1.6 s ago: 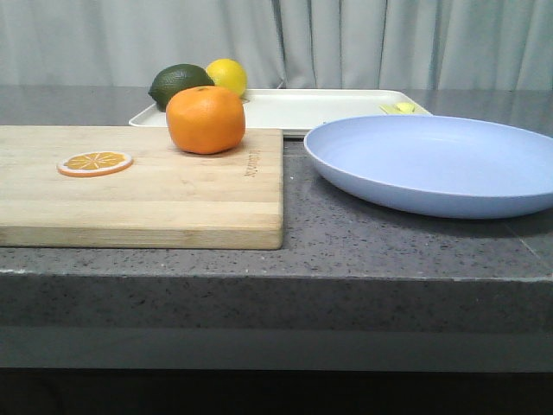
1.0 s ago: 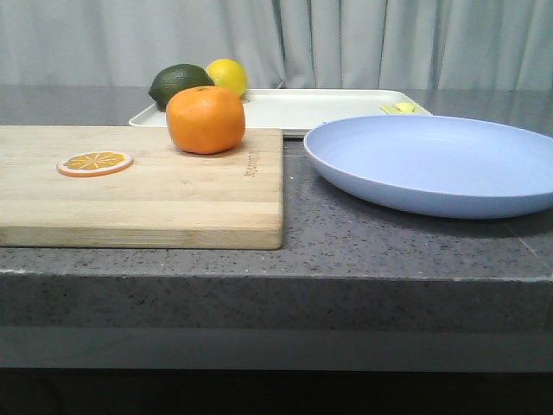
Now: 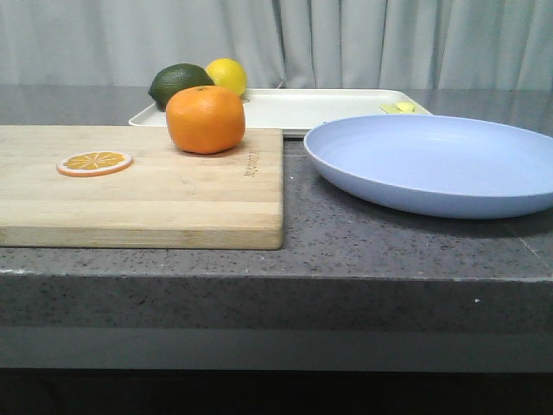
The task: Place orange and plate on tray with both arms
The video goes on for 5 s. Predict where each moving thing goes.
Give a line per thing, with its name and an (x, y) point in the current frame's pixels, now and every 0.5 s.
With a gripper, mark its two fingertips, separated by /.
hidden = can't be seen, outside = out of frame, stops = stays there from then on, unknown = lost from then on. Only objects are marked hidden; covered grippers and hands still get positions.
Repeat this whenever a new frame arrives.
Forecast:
whole orange: (206, 119) (206, 119) (206, 119) (206, 119) (206, 119) (204, 119) (240, 105) (337, 71) (414, 121) (417, 136) (418, 135)
left gripper: outside outside outside (122, 30)/(29, 19) (217, 73)/(129, 56) (245, 120)/(166, 100) (287, 125)/(209, 104) (390, 91)/(305, 71) (466, 144)/(381, 120) (472, 156)/(384, 131) outside

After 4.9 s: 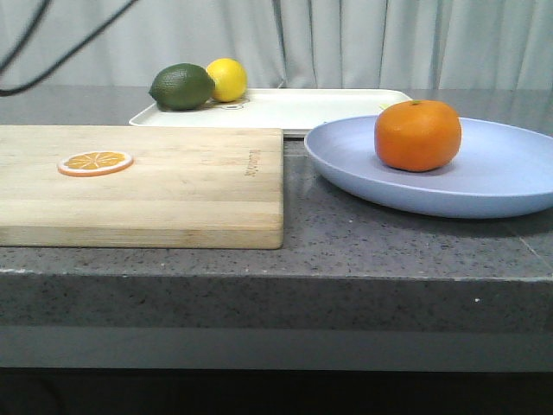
whole orange: (418, 135) (418, 135) (418, 135) (418, 135) (418, 135) (418, 135) (404, 132) (409, 108) (407, 72) (379, 47) (279, 57)
light blue plate: (444, 166) (444, 166) (444, 166) (444, 166) (444, 166) (444, 166) (431, 161) (435, 139) (431, 101) (401, 73) (290, 77)
right gripper: outside outside outside outside outside (516, 126)/(551, 160) (529, 161)/(547, 182) (535, 164)/(549, 179) (529, 123)/(545, 137) (494, 82)/(511, 92) (366, 84)/(373, 95)

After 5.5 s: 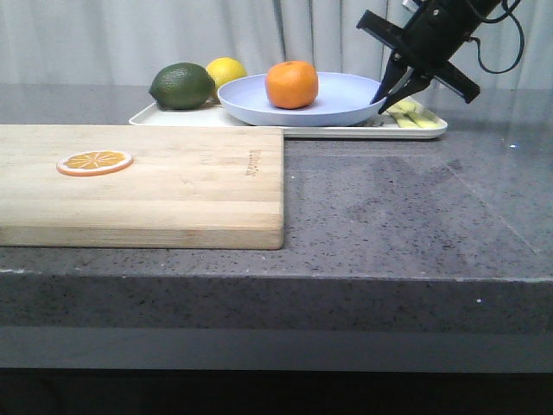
right gripper: (372, 103)/(379, 113) (377, 97)/(385, 105) (381, 87)/(391, 98) (376, 71)/(409, 84) (397, 0)/(431, 6) outside outside outside outside outside outside

